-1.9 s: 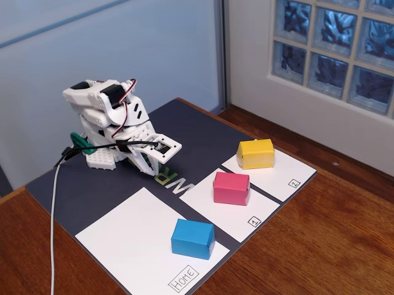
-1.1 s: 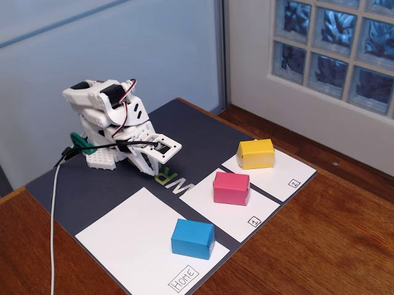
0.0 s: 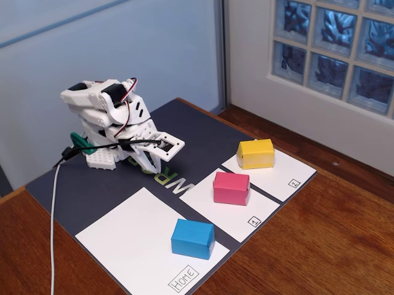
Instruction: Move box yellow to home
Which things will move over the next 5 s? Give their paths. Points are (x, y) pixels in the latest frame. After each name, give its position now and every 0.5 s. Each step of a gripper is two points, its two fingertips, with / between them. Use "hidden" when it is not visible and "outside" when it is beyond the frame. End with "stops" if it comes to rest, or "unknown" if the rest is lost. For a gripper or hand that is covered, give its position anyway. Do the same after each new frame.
gripper: (152, 172)/(152, 172) (166, 145)/(166, 145) (182, 134)/(182, 134) (228, 132)/(228, 132) (242, 127)/(242, 127) (253, 126)/(253, 126) (255, 129)/(255, 129) (262, 126)/(262, 126) (260, 128)/(262, 145) (254, 128)/(256, 147) (251, 137)/(253, 155)

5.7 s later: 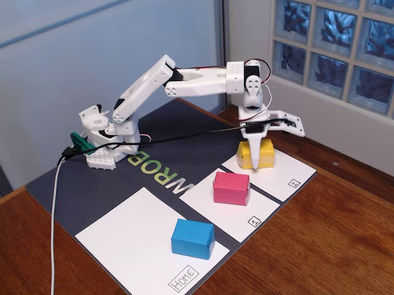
yellow box: (255, 154) (256, 155) (257, 153) (255, 139) (250, 121) (240, 108) (198, 121) (159, 147) (135, 176) (119, 206) (116, 222)
gripper: (253, 150)/(254, 168) (255, 153)/(255, 164) (255, 153)/(256, 164) (254, 138)/(256, 148) (247, 116)/(249, 126) (237, 110)/(235, 120) (197, 122)/(189, 133) (158, 153)/(144, 162) (141, 176)/(124, 184) (129, 208)/(110, 214) (126, 226)/(106, 229)

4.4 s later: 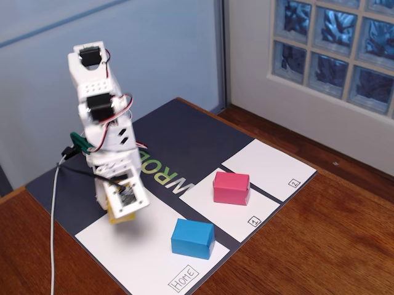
yellow box: (120, 202) (114, 219) (122, 233) (126, 236) (129, 238) (131, 235) stops
gripper: (131, 200)/(112, 206) (125, 222)/(106, 226) (133, 236)/(114, 240) (141, 243)/(121, 248) (142, 233)/(123, 237) (142, 226)/(123, 229) (143, 227)/(124, 230) (146, 228)/(108, 235) (148, 213)/(110, 222) (167, 168)/(145, 178) (165, 151)/(162, 153)

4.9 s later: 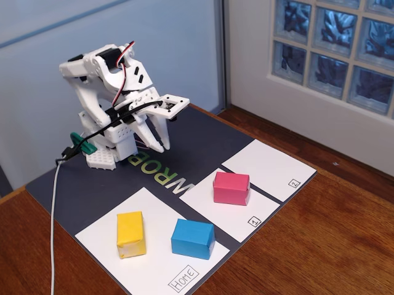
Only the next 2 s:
gripper: (168, 150)/(165, 152) (154, 157)/(153, 158) (151, 164)/(151, 164) (151, 168)/(151, 168) (151, 168)/(151, 168)

